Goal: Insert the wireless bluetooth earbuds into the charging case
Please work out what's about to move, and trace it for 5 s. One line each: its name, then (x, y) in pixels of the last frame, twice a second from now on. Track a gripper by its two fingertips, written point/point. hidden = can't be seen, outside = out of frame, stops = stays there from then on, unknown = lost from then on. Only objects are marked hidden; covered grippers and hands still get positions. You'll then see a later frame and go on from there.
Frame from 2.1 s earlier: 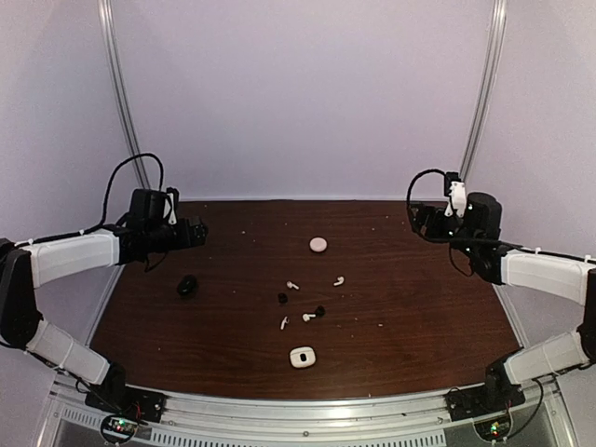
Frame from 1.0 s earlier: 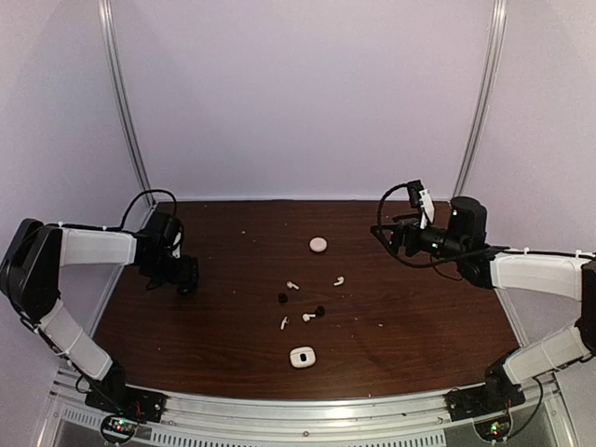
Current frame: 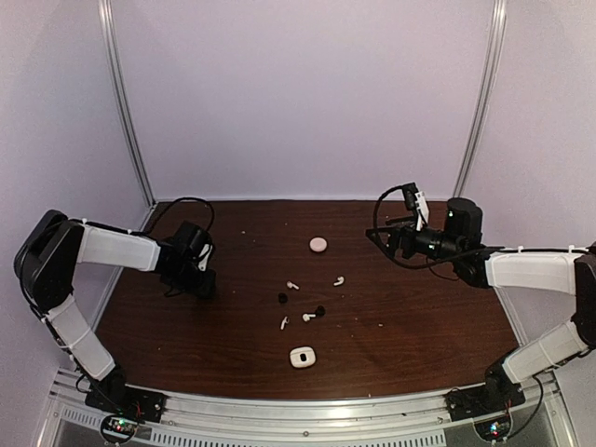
black charging case: (206, 290) hidden hidden hidden hidden hidden (323, 272) (327, 274) (325, 276) stops
robot's left gripper: (201, 287)/(214, 291) (262, 260)/(273, 272) (306, 271)/(314, 289) (315, 271)/(322, 290) (316, 273)/(323, 292) (316, 270)/(323, 290) (288, 256)/(306, 291) (292, 249)/(305, 274) (313, 261)/(321, 277) (305, 251)/(310, 266) (312, 266)/(315, 278)
robot's right gripper: (367, 233)/(385, 224) (353, 248)/(368, 241) (336, 268)/(343, 262) (330, 277)/(334, 273) (325, 286)/(327, 283) (324, 286)/(326, 284) (332, 276)/(332, 273) (338, 277)/(338, 273) (336, 280)/(336, 275) (334, 286)/(333, 281) (332, 281)/(332, 275)

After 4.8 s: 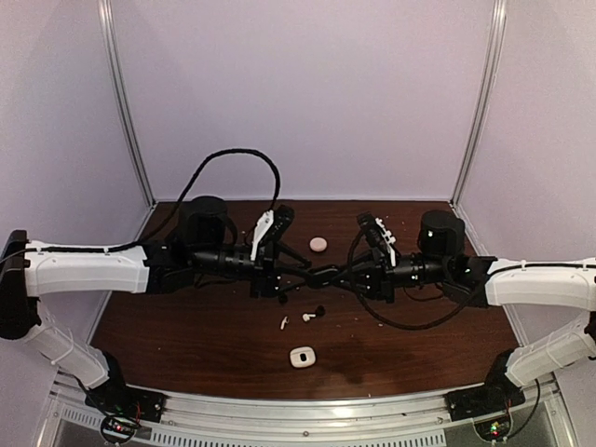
black charging case: (323, 277) (322, 277) (320, 278) (329, 260) (336, 243) (338, 236) stops
robot's left gripper: (310, 265)/(312, 280) (312, 266)/(314, 273) (307, 257)/(311, 266) (293, 247)/(298, 263) (308, 253)/(309, 267) (320, 250)/(321, 261) (330, 244)/(330, 254) (331, 244)/(331, 253) stops
robot's right gripper: (332, 282)/(333, 276) (331, 283)/(331, 277) (330, 289)/(330, 283) (339, 272)/(339, 266) (346, 254)/(346, 248) (349, 245)/(348, 240) stops

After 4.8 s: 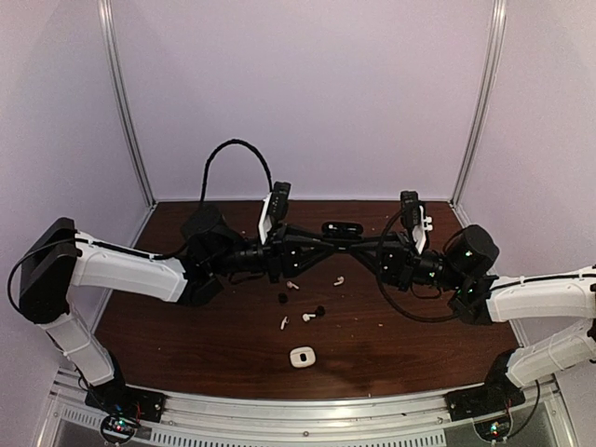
black charging case: (342, 236) (343, 236) (344, 236) (349, 236) (362, 237) (370, 252) (373, 261) (372, 264) stops
robot's left gripper: (334, 244)/(333, 250) (334, 243)/(333, 249) (336, 245)/(335, 251) (337, 243)/(336, 255) (302, 239)/(309, 254) (283, 267)/(296, 279) (279, 270)/(292, 279) (280, 283)/(287, 289) (283, 290)/(290, 294) (286, 292)/(292, 295) (284, 296)/(289, 298)
robot's right gripper: (351, 248)/(350, 243) (350, 248)/(349, 243) (349, 251)/(347, 244) (348, 250)/(347, 246) (367, 249)/(367, 244) (374, 267)/(375, 262) (376, 277)/(377, 270) stops

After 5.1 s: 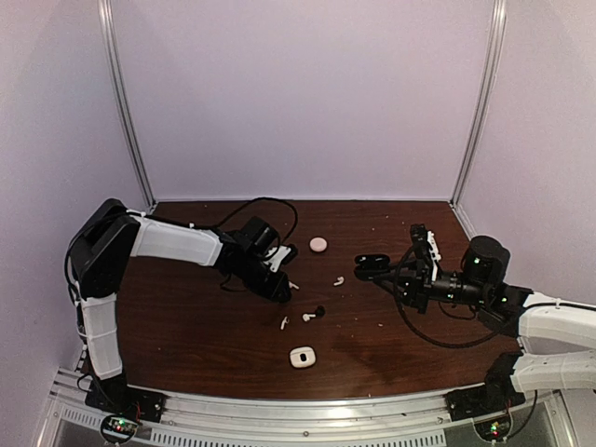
black charging case: (372, 267) (373, 265) (374, 266) (375, 265) (376, 267) (366, 276) (344, 288) (335, 294) stops
black earbud: (282, 298) (282, 298) (280, 297) (274, 295) (266, 297) (280, 253) (305, 280) (319, 293) hidden hidden hidden
robot's left gripper: (283, 295)/(289, 298) (282, 295)/(288, 297) (279, 294)/(284, 296) (273, 292)/(276, 293) (264, 294)/(266, 295) (275, 251)/(276, 252) (303, 286)/(303, 288) (313, 292)/(313, 295) (320, 298)/(320, 300) (321, 296)/(320, 302) (315, 290)/(314, 300)
robot's right gripper: (375, 279)/(377, 273) (375, 277)/(377, 271) (376, 279)/(378, 273) (377, 277)/(379, 271) (378, 279)/(380, 273) (368, 291)/(369, 283) (349, 304)/(349, 295) (338, 309)/(337, 299) stops

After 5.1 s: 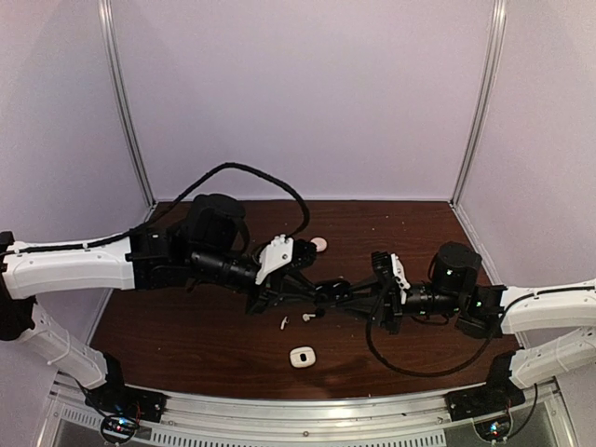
black charging case: (332, 293) (349, 277) (373, 259) (390, 250) (394, 250) (394, 250) (394, 250) (394, 250) (384, 263) (361, 270) (339, 279)
black earbud: (319, 311) (319, 311) (319, 311) hidden hidden (319, 311) (316, 310) (315, 308) (304, 275) (311, 253) (321, 270)
robot's left gripper: (314, 289)/(313, 299) (297, 268)/(299, 277) (304, 292)/(306, 298) (332, 304)/(334, 309) (325, 313)/(328, 317) (322, 309)/(324, 313) (314, 303)/(317, 307) (314, 302)/(315, 303) (301, 275)/(302, 276) (304, 249)/(305, 251) (321, 273)/(322, 276)
robot's right gripper: (337, 308)/(337, 298) (349, 293)/(350, 285) (376, 270)/(379, 264) (392, 259)/(395, 255) (394, 260)/(397, 257) (394, 260)/(398, 257) (394, 261)/(397, 257) (394, 260)/(398, 257) (385, 273)/(387, 269) (366, 281)/(367, 275) (339, 292)/(339, 284)

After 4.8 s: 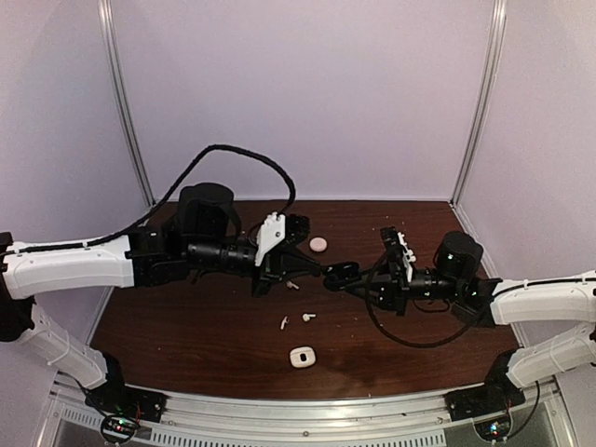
black charging case: (342, 276) (332, 288) (322, 300) (322, 300) (324, 300) (324, 295) (324, 295) (325, 294) (328, 298) (329, 295) (329, 291)
robot's left gripper: (318, 267)/(318, 269) (324, 287)/(324, 289) (328, 294)/(328, 296) (330, 296)/(330, 298) (334, 298)/(334, 300) (334, 286)/(334, 294) (331, 279)/(331, 287) (331, 287)/(331, 292) (335, 295)/(335, 296) (334, 283)/(334, 293) (310, 247)/(314, 297)
robot's right gripper: (346, 288)/(346, 281) (330, 303)/(329, 294) (329, 311)/(328, 302) (329, 312)/(329, 303) (332, 312)/(331, 304) (331, 308)/(331, 299) (330, 306)/(330, 297) (331, 306)/(331, 297) (333, 311)/(333, 302) (335, 307)/(335, 298) (334, 304)/(334, 295)

